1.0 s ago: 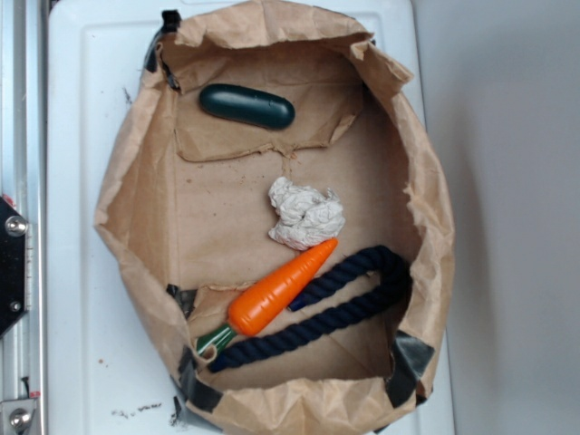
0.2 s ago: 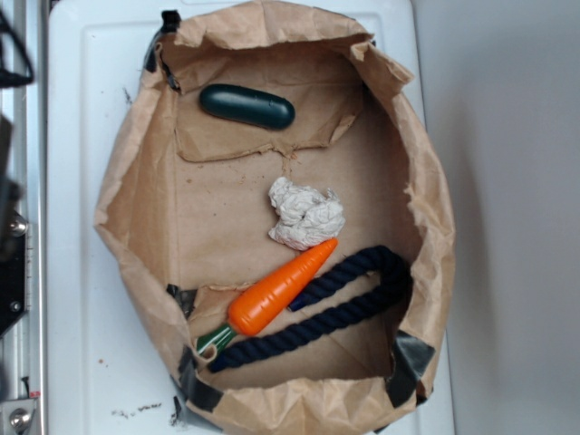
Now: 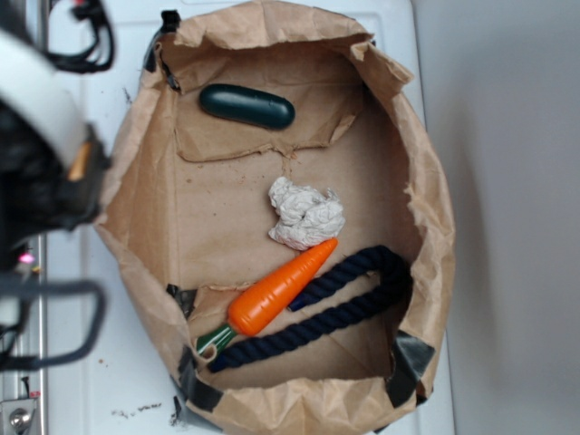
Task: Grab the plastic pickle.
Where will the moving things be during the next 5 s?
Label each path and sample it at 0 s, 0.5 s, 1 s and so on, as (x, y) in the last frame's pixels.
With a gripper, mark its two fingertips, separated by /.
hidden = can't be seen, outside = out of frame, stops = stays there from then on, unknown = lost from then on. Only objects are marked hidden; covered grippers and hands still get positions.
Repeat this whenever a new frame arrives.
dark green plastic pickle: (246, 106) (246, 106) hidden hidden hidden hidden hidden hidden (246, 106) (226, 112) (215, 120)
black robot gripper: (77, 140)/(68, 222) (228, 98)/(200, 185) (304, 113)/(272, 181) (251, 83)/(225, 147) (270, 68)/(245, 131) (270, 73)/(246, 132) (268, 75)/(246, 131) (263, 80)/(245, 129) (257, 85)/(245, 127) (237, 91)/(226, 134) (224, 97)/(215, 142)

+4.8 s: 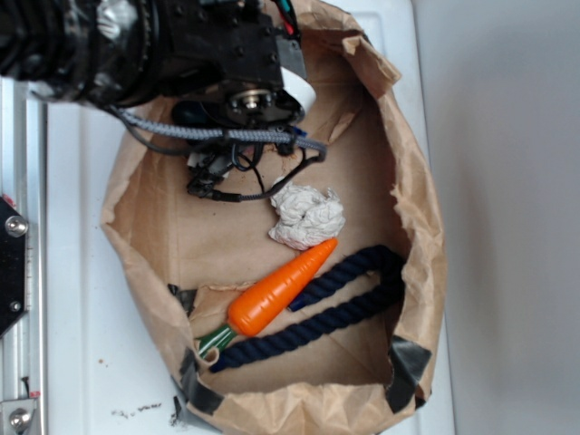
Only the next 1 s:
black robot gripper: (228, 96)/(219, 140) (217, 98)/(208, 147) (204, 96)/(199, 159)

